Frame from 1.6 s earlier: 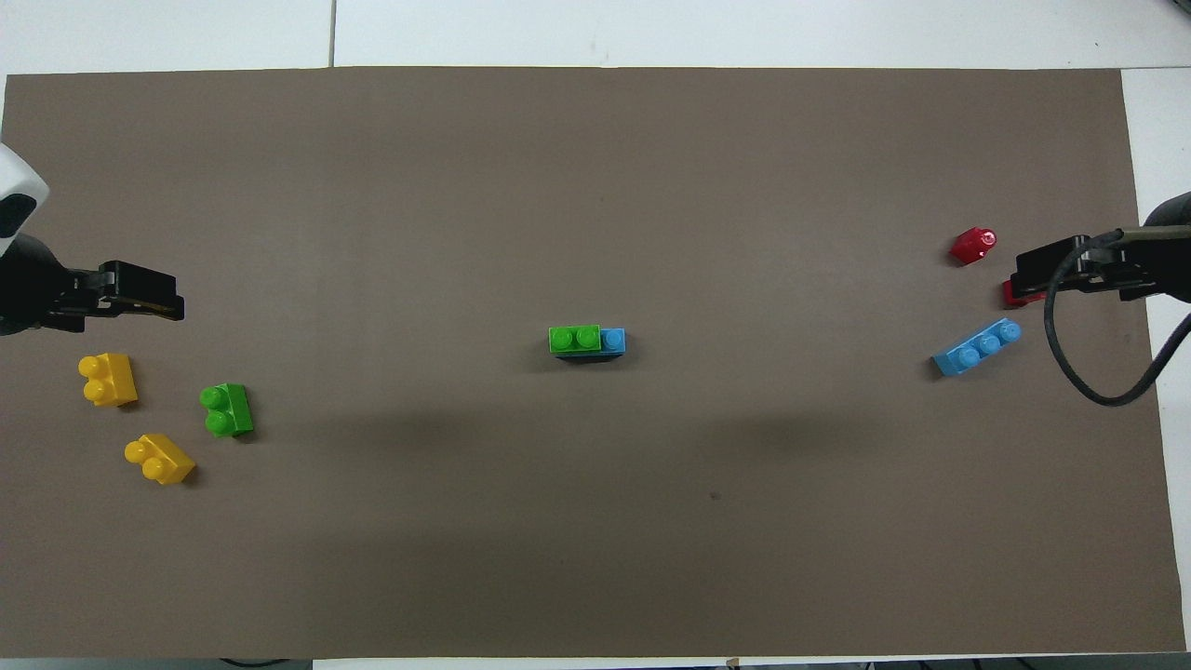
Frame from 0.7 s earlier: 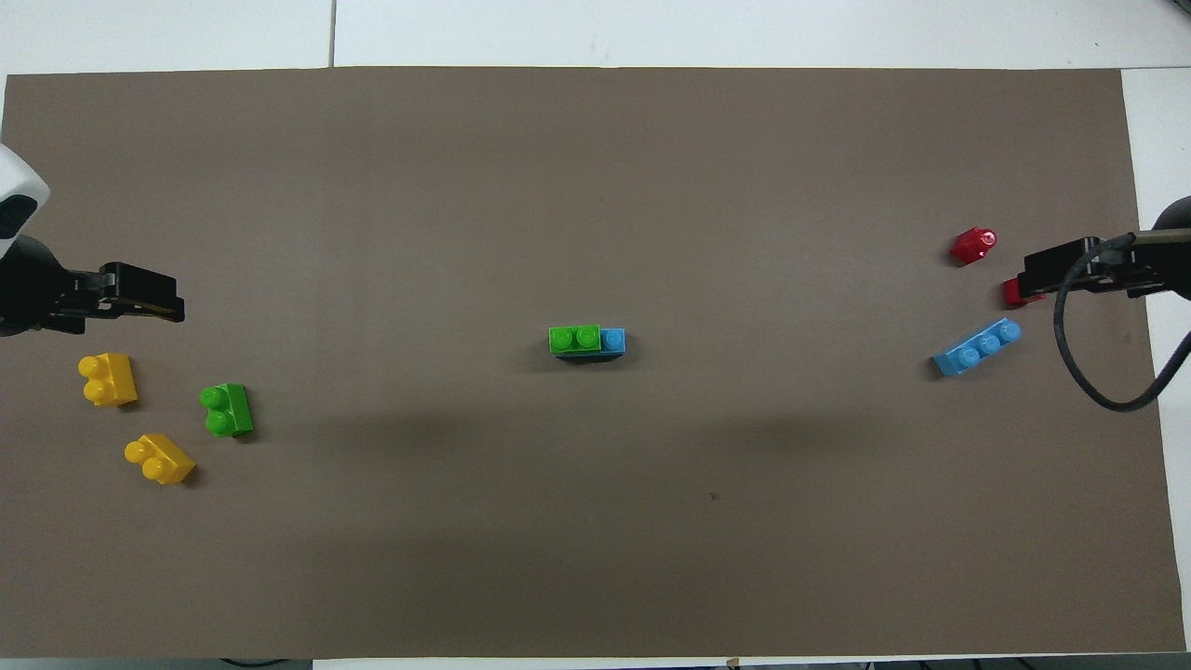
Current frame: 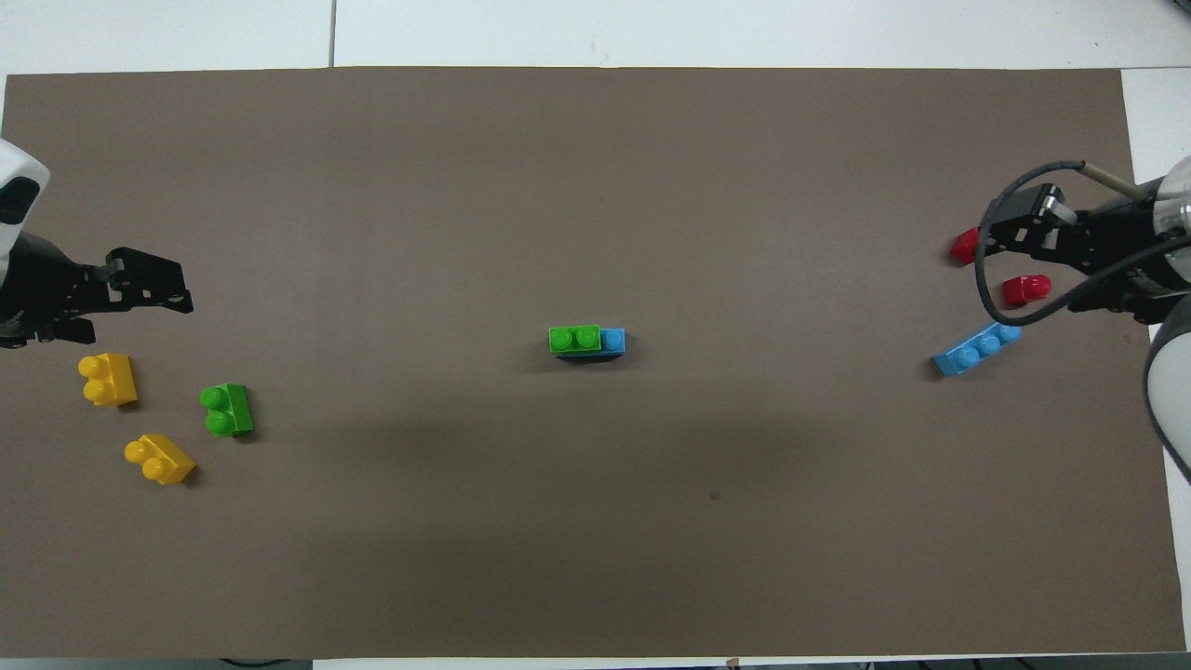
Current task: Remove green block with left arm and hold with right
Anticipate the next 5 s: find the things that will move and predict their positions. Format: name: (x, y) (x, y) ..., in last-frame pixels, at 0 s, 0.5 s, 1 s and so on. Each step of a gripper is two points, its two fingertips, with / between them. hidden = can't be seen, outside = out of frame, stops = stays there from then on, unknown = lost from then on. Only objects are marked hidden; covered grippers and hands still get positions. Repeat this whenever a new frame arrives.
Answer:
robot's left gripper: (200, 295)/(113, 339) (261, 275)/(204, 350) (315, 288)/(290, 375) (385, 304)/(380, 392) (466, 310)/(469, 390) (510, 314)/(521, 389) (523, 308)/(538, 380) (550, 312)/(565, 380) stops
robot's right gripper: (1036, 311)/(968, 248) (930, 337)/(899, 254) (838, 320)/(818, 241) (779, 318)/(766, 243) (730, 321)/(719, 251) (697, 328)/(688, 262) (660, 335)/(652, 269) (641, 343)/(635, 281) (629, 360)/(623, 299) (624, 366)/(619, 305) (617, 366)/(614, 307)

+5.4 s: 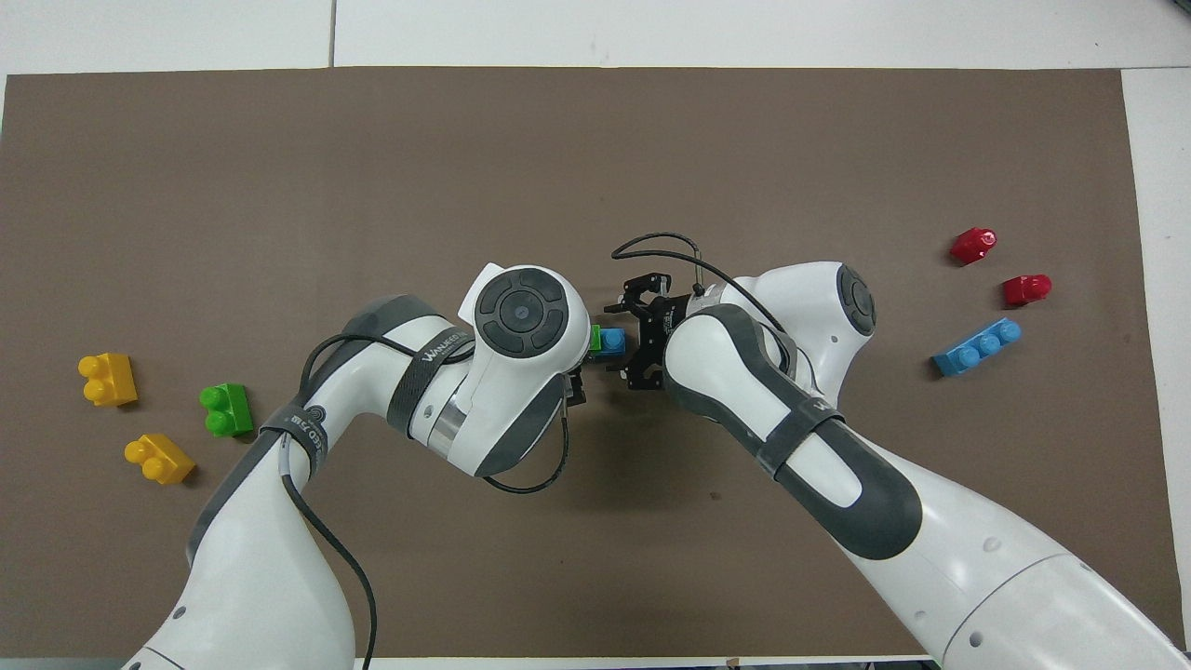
green block: (575, 339) (575, 326) (572, 324) (571, 322) (569, 317) (546, 310) (469, 302) (367, 299) (291, 307) (270, 310) (257, 309)
long blue block: (588, 342) (586, 328) (585, 328) (584, 328) (583, 324) (597, 298) (685, 270) (802, 265) (868, 275) (891, 277) (893, 277)
robot's left gripper: (554, 310)/(570, 375) (553, 310)/(570, 375) (552, 309)/(568, 367) (553, 312)/(559, 337) (552, 311)/(559, 336) (538, 306)/(546, 333) (457, 290)/(460, 317) (336, 273)/(329, 299) (262, 280)/(249, 304) (264, 289)/(252, 311) (250, 286)/(237, 307)
robot's right gripper: (613, 365)/(610, 310) (608, 338)/(608, 315) (605, 337)/(605, 313) (605, 337)/(605, 313) (605, 336)/(605, 312) (602, 315)/(603, 291) (709, 273)/(708, 248) (819, 274)/(817, 249) (899, 289)/(896, 264) (908, 284)/(904, 260) (911, 285)/(907, 262)

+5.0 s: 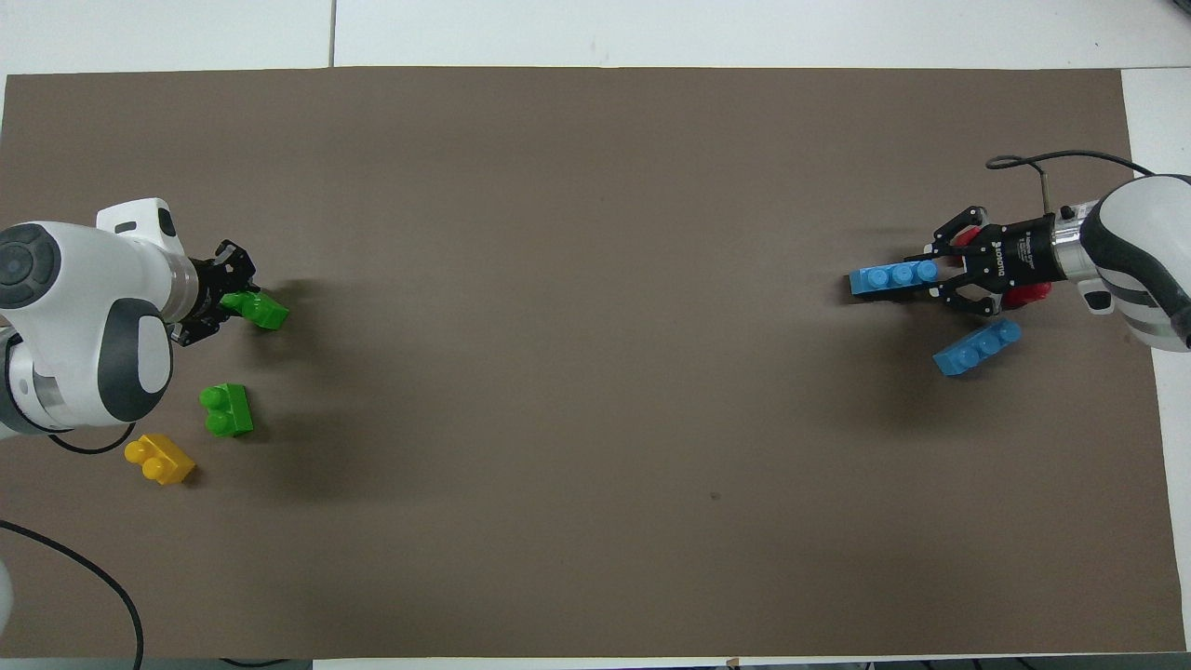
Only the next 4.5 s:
green block: (255, 309) (245, 303) (235, 294) stops
robot's left gripper: (249, 285)/(236, 306) (234, 278)/(220, 298) (228, 271)/(215, 291) (238, 267)/(216, 299) (236, 250)/(199, 304) (219, 228)/(170, 285) (202, 234)/(124, 264) (167, 274)/(73, 282) (156, 289)/(60, 298) (150, 294)/(53, 305)
robot's right gripper: (911, 286)/(907, 262) (921, 287)/(918, 263) (922, 292)/(917, 259) (932, 297)/(924, 242) (957, 272)/(942, 201) (1023, 242)/(975, 176) (1076, 234)/(984, 201) (1135, 276)/(1028, 271) (1150, 285)/(1042, 287) (1154, 282)/(1045, 280)

